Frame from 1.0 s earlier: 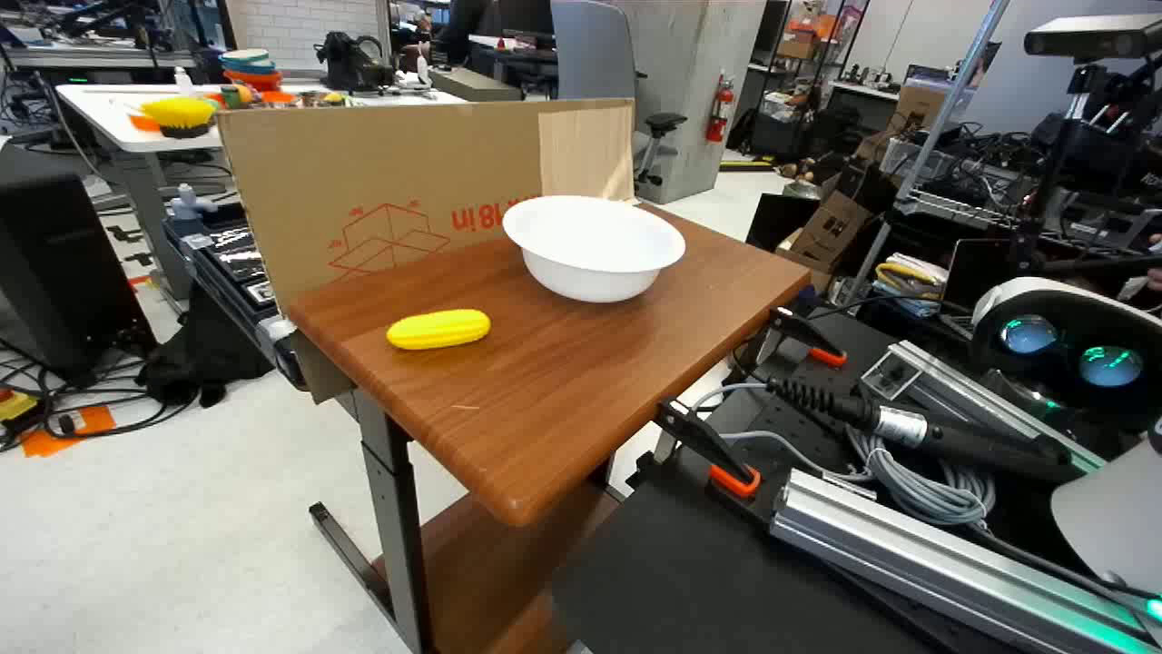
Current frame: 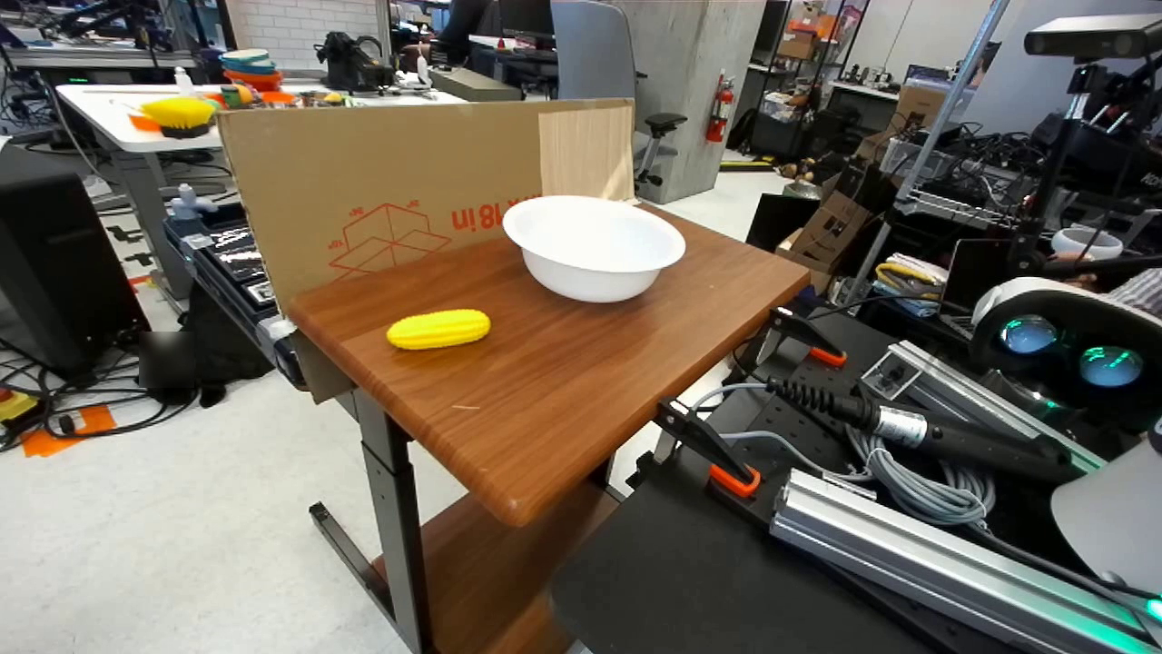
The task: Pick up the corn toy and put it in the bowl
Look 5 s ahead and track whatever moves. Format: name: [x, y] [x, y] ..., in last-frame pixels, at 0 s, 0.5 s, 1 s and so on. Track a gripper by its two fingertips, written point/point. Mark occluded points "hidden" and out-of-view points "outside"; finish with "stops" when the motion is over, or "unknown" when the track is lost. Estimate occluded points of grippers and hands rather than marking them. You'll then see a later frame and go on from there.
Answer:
gripper: outside outside outside/[556, 5] [518, 46]/[538, 71] [542, 108]/[568, 139] [524, 111]/[542, 142] [498, 207]/[507, 246] [498, 268]/[502, 310] [464, 276]/[467, 320] [438, 300]/[441, 347] [443, 318]/[446, 355]

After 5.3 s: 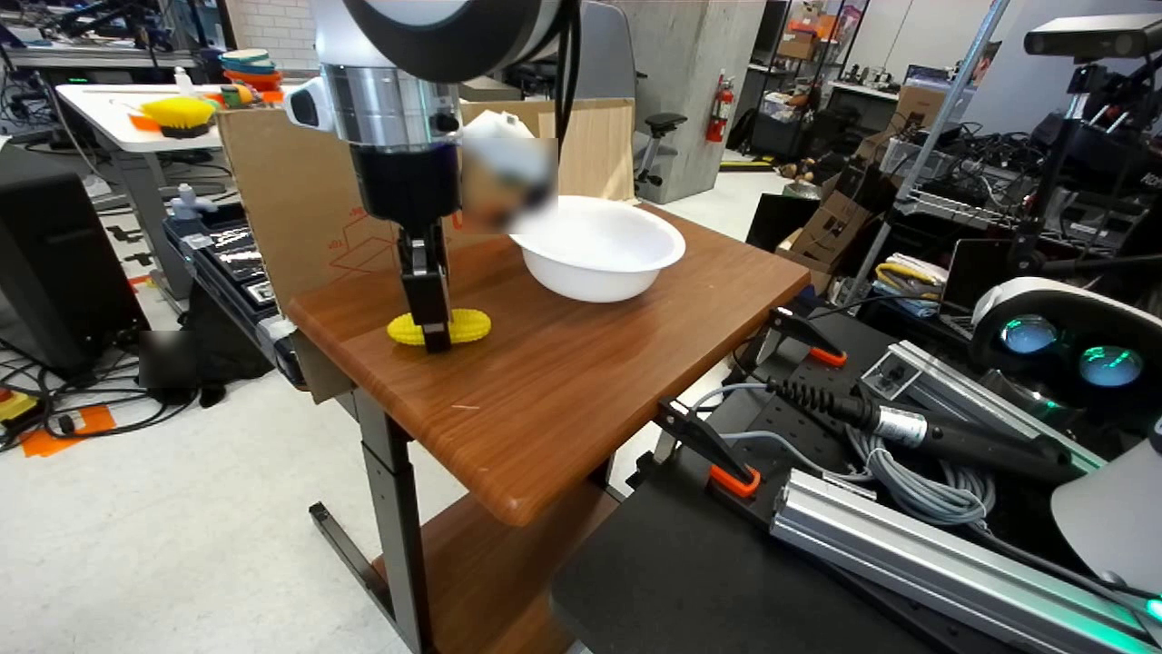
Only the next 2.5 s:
yellow corn toy: [439, 327] [430, 309] [440, 230] [529, 162] [594, 192] [594, 238]
gripper: [441, 322]/[442, 346] [429, 322]/[429, 338] [430, 228]/[428, 242] [536, 163]/[531, 172] [596, 201]/[589, 208] [594, 243]/[585, 251]

